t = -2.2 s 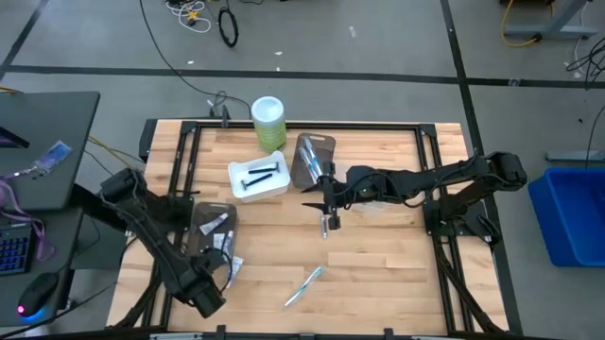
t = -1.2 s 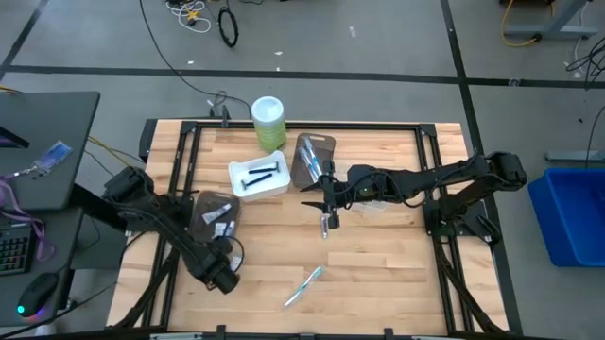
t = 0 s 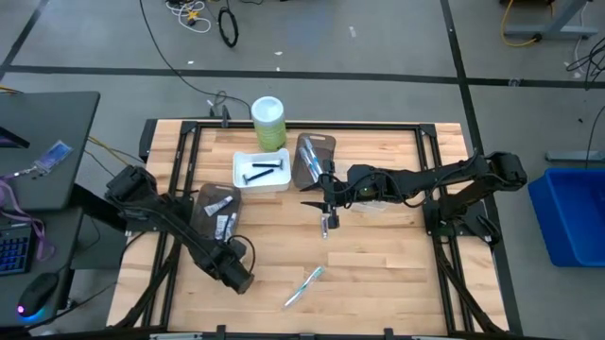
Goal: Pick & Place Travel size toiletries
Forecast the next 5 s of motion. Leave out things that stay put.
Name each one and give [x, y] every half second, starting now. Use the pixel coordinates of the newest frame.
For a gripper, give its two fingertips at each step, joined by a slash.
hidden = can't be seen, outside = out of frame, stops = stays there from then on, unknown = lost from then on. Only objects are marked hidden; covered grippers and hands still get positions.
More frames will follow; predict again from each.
wrapped teal toothbrush: [304, 286] [304, 286] [304, 286] [304, 286] [304, 286] [304, 286] [304, 286] [304, 286] [303, 284] [300, 274] [305, 196]
robot's left gripper: [225, 274]/[235, 281] [228, 270]/[233, 275] [243, 268]/[245, 271] [216, 219]/[219, 222] [205, 217]/[209, 221] [222, 202]/[225, 210] [267, 194]/[267, 203] [278, 187]/[278, 196] stops
robot's right gripper: [302, 202]/[301, 192] [301, 202]/[301, 192] [301, 202]/[301, 192] [301, 202]/[301, 192] [303, 203]/[302, 193] [301, 217]/[301, 206] [301, 230]/[300, 220] [315, 277]/[312, 268] [315, 280]/[312, 268] [314, 273]/[313, 268] [316, 190]/[319, 186]

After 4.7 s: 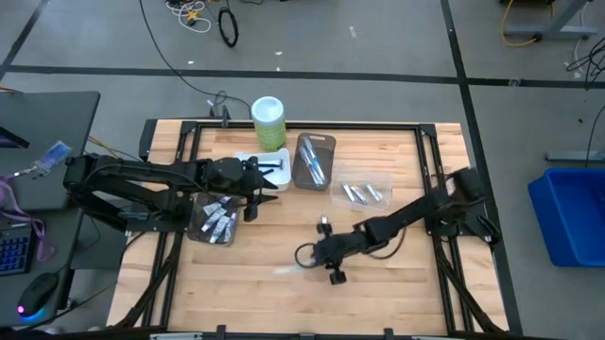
wrapped teal toothbrush: [299, 268] [309, 148] [310, 159] [311, 158] stops
robot's right gripper: [312, 264]/[312, 260] [321, 163]/[325, 160] [313, 165]/[318, 162] [311, 172]/[319, 165] [308, 174]/[313, 167] [311, 229]/[316, 221] [324, 223]/[330, 218] [321, 226]/[326, 221] [317, 229]/[318, 228] [351, 182]/[353, 180] [362, 188]/[367, 184]

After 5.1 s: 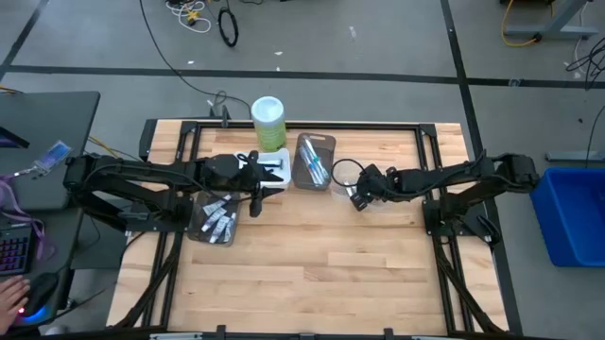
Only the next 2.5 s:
robot's left gripper: [283, 181]/[284, 190] [278, 171]/[280, 180] [231, 160]/[234, 169] [219, 167]/[220, 176] [229, 173]/[230, 182] [232, 175]/[234, 184]
robot's right gripper: [361, 189]/[367, 185] [338, 183]/[342, 175] [359, 186]/[360, 179] [378, 194]/[377, 189] [381, 203]/[380, 198] [380, 202]/[379, 198]

